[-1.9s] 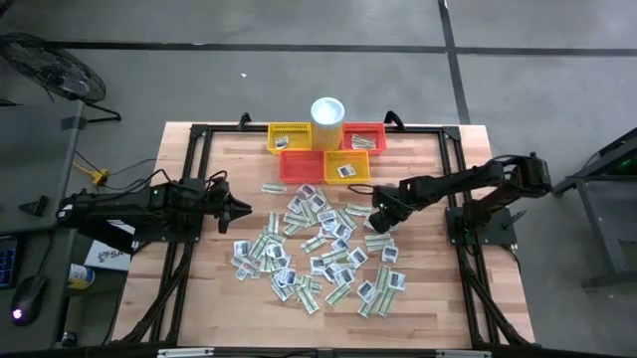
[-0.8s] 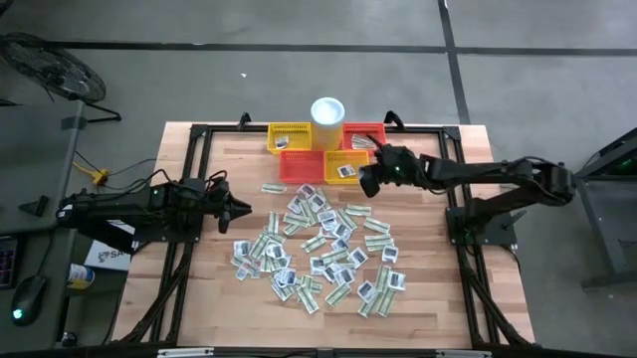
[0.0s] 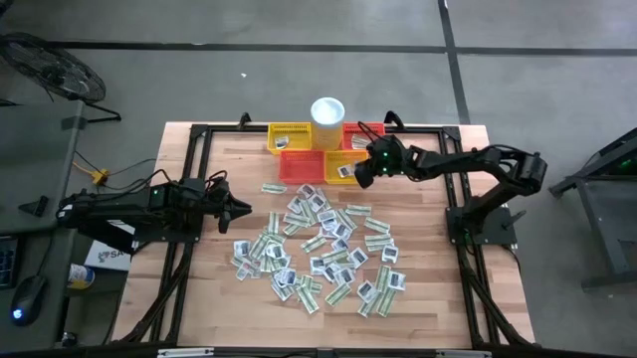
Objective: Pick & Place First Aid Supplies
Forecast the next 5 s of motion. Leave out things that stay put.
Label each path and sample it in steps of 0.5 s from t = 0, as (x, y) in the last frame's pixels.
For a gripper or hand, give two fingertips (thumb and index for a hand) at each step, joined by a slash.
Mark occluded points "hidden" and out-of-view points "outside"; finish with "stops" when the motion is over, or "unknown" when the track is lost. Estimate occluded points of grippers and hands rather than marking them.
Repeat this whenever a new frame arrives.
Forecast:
long wrapped bandage: (358, 210) (358, 210) (358, 210) (358, 210) (358, 210) (358, 210) (359, 208) (366, 180) (368, 152) (365, 144) (363, 141)
human hand: outside outside outside outside outside outside outside outside (420, 356)/(435, 355) (414, 353)/(429, 341) (410, 350)/(424, 329)
robot's right gripper: (358, 165)/(358, 165) (355, 173)/(361, 169) (372, 191)/(380, 187) (375, 205)/(384, 203) (368, 211)/(377, 211) (364, 213)/(371, 213) (367, 213)/(367, 213) (372, 192)/(372, 192) (383, 147)/(383, 147) (372, 135)/(372, 135) (369, 138)/(371, 137)

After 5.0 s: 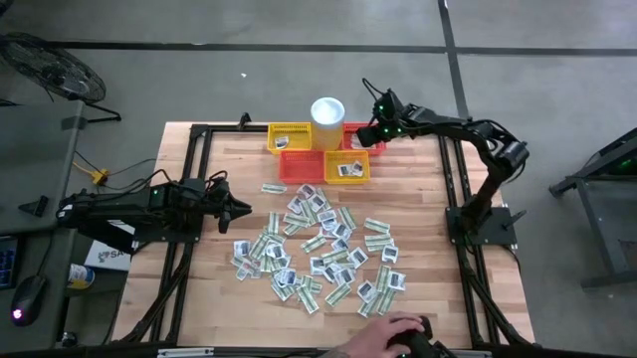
long wrapped bandage: (376, 226) (376, 226) (376, 226) (376, 226) (376, 226) (375, 226) (374, 227) hidden (377, 169) (371, 155) (364, 142)
human hand: (410, 350)/(424, 329) (416, 356)/(431, 353) outside outside outside outside outside outside outside outside (402, 356)/(428, 346)
robot's right gripper: (369, 138)/(371, 137) (376, 146)/(385, 143) (385, 193)/(390, 187) (382, 215)/(378, 208) (369, 219)/(362, 214) (372, 226)/(365, 222) (371, 225)/(371, 224) (373, 205)/(373, 205) (379, 171)/(379, 171) (375, 147)/(375, 147) (369, 136)/(369, 136)

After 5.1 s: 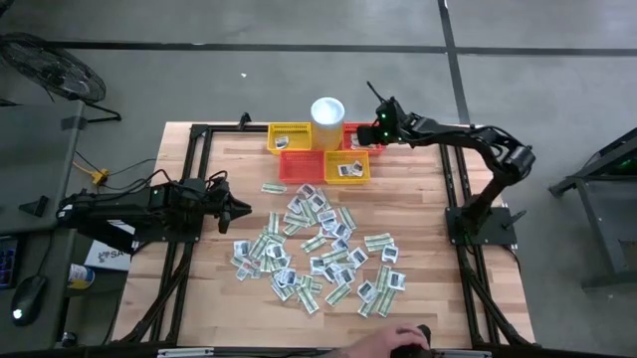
long wrapped bandage: (377, 239) (377, 239) (377, 239) (377, 239) (377, 239) (377, 239) (377, 239) (375, 240) (369, 238) (363, 217) (360, 181)
human hand: (402, 356)/(428, 346) (402, 356)/(430, 344) (416, 356)/(433, 354) outside outside outside outside outside outside outside outside
robot's right gripper: (369, 136)/(369, 136) (367, 135)/(373, 135) (377, 157)/(386, 155) (382, 203)/(390, 200) (385, 230)/(393, 227) (385, 235)/(393, 232) (382, 237)/(388, 235) (384, 236)/(385, 235) (375, 234)/(375, 234) (366, 213)/(366, 213) (363, 177)/(363, 177)

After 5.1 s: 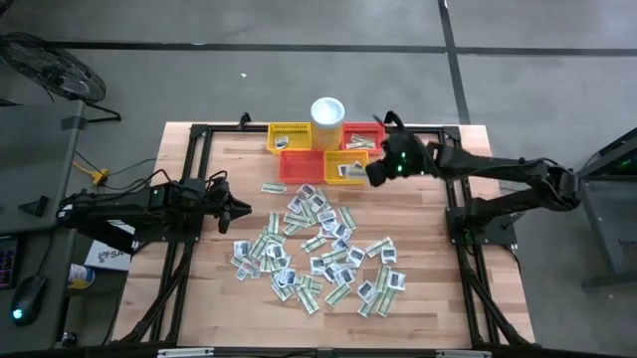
long wrapped bandage: (359, 173) (365, 142) stops
robot's right gripper: (365, 169)/(365, 169) (376, 138)/(376, 138) (365, 130)/(365, 130) (362, 133)/(366, 132) (380, 136)/(390, 133) (387, 183)/(394, 179) (389, 224)/(396, 219) (390, 241)/(397, 236) (384, 246)/(391, 242) (387, 245)/(389, 243) (388, 242)/(388, 242)

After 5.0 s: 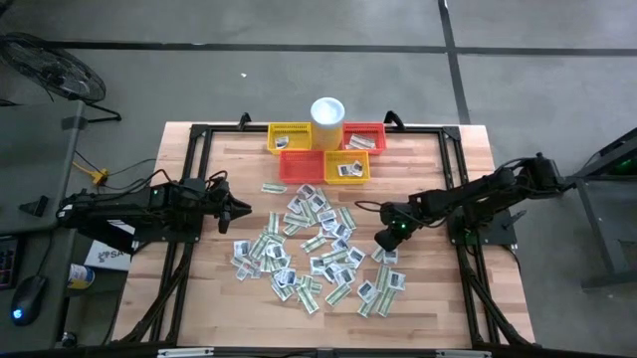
long wrapped bandage: (381, 251) (376, 217) (370, 183) (369, 152) (364, 135) (358, 134) (358, 138) stops
human hand: outside outside outside outside (416, 356)/(433, 350) (407, 355)/(420, 331) outside outside outside outside outside
robot's right gripper: (388, 242)/(388, 242) (375, 220)/(375, 220) (373, 177)/(373, 177) (383, 144)/(383, 144) (371, 129)/(371, 129) (366, 131)/(366, 131) (356, 140)/(363, 139) (372, 182)/(374, 173) (395, 234)/(393, 224) (396, 260)/(394, 250) (391, 267)/(389, 257)

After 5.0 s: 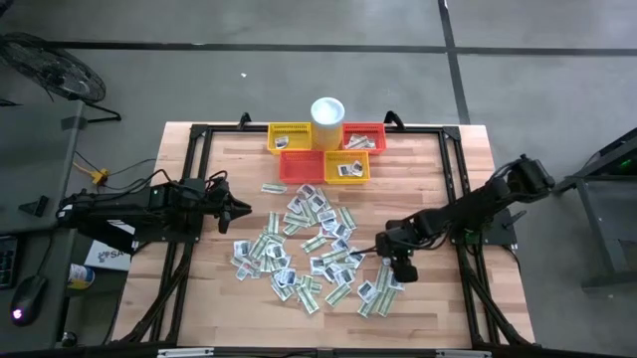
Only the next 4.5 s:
square antiseptic wipe packet: (389, 256) (386, 252) (383, 240) hidden hidden (345, 171) (342, 172) (335, 174) stops
robot's right gripper: (391, 267)/(389, 257) (391, 252)/(391, 250) (379, 229)/(379, 229) (360, 192)/(360, 192) (354, 168)/(354, 168) (344, 170)/(344, 170) (345, 170)/(349, 168) (340, 199)/(343, 191) (346, 212)/(344, 204) (344, 213)/(343, 206)

